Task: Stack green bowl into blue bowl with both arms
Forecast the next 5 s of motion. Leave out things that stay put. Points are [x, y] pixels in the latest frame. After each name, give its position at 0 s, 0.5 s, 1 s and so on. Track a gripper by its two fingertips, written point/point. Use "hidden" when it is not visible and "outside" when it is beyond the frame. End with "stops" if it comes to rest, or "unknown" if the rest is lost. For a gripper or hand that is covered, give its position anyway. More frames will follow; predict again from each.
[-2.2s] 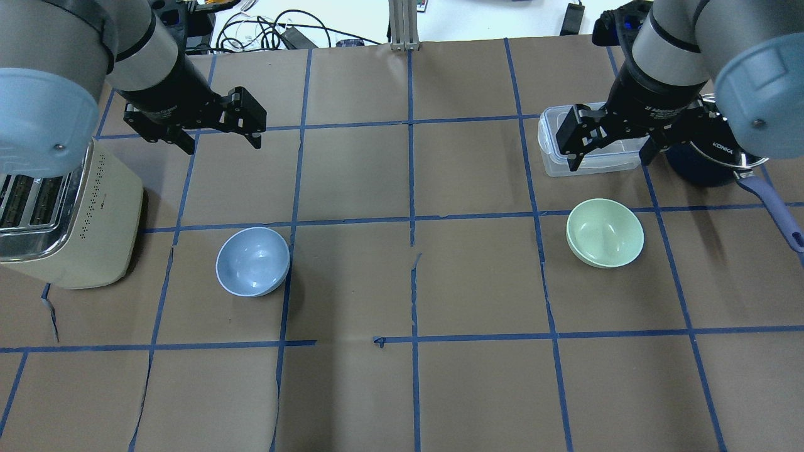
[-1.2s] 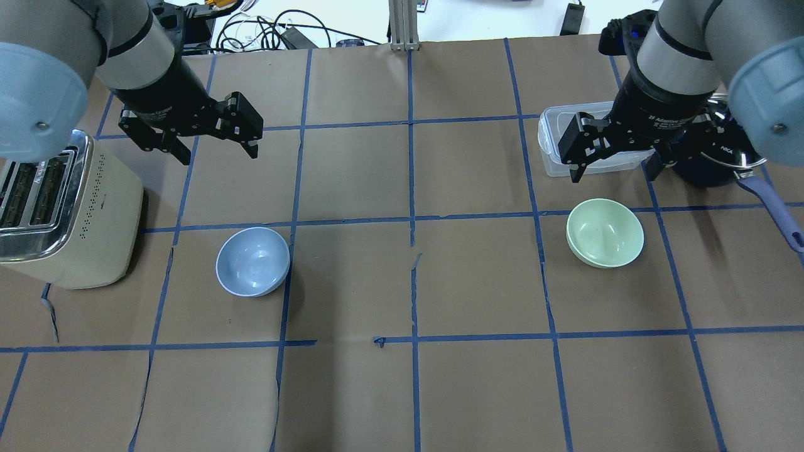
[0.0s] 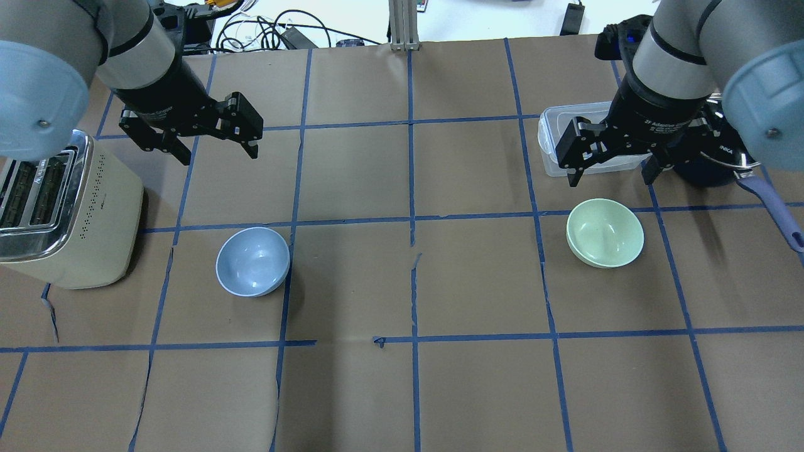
blue bowl: [253, 261] [253, 261] [253, 261] [253, 261] [253, 261] [257, 261] [304, 244] [359, 224] [393, 216] [405, 220] [411, 222]
robot's left gripper: [189, 161]/[251, 155] [189, 164]/[251, 159] [179, 184]/[237, 182] [186, 211]/[236, 208] [195, 246]/[238, 244] [226, 262]/[239, 261] [251, 246]/[253, 246] [339, 228]/[341, 227] [390, 230]/[392, 229] [379, 232]/[387, 230] [360, 216]/[394, 207]
robot's right gripper: [573, 181]/[641, 179] [573, 181]/[641, 179] [573, 187]/[641, 186] [572, 194]/[638, 193] [567, 196]/[627, 193] [558, 197]/[609, 185] [564, 225]/[612, 214] [564, 231]/[609, 218] [561, 242]/[604, 228] [567, 245]/[594, 236] [580, 235]/[582, 234]

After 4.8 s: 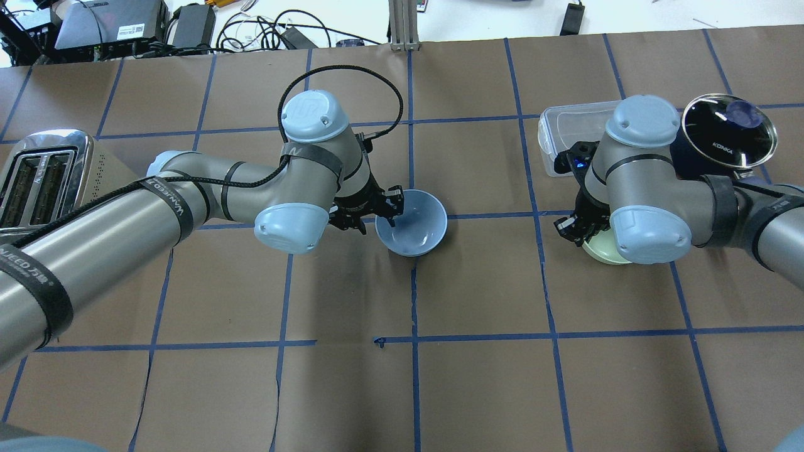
green bowl: [613, 231] [617, 210] [621, 178] [578, 182] [516, 188] [457, 195] [428, 201] [420, 203] [411, 205] [414, 208] [414, 212]
robot's left gripper: [374, 228]/[390, 223] [326, 187]/[371, 179] [234, 150]/[287, 149] [192, 146]/[254, 143] [188, 150]/[250, 146] [187, 148]/[250, 139] [186, 150]/[249, 141] [180, 150]/[243, 145] stops
robot's right gripper: [576, 241]/[585, 239] [584, 221]/[585, 221] [580, 183]/[582, 183] [535, 183]/[538, 183] [483, 181]/[485, 182] [425, 174]/[427, 175] [394, 186]/[395, 187] [384, 191]/[386, 193] [384, 184]/[385, 186] [389, 188]/[390, 189] [384, 183]/[395, 191]

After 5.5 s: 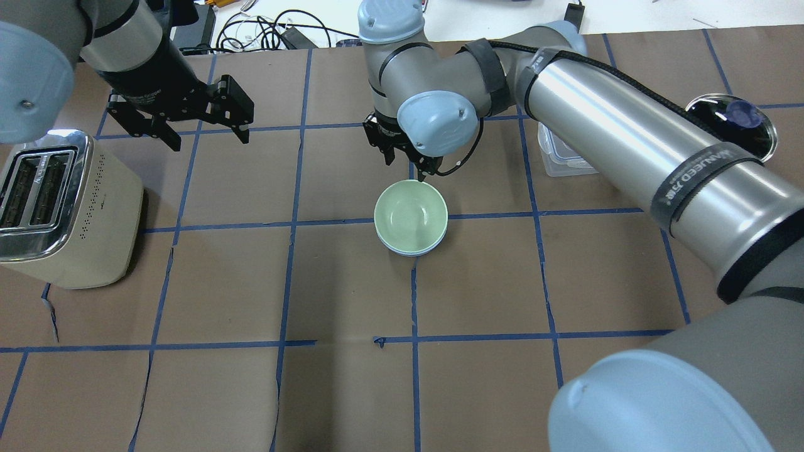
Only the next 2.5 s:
robot's right gripper: [395, 163]/[421, 177] [445, 133]/[495, 144] [467, 135]/[523, 141] [515, 111]/[574, 116] [564, 123]/[628, 127] [580, 143]/[646, 148]

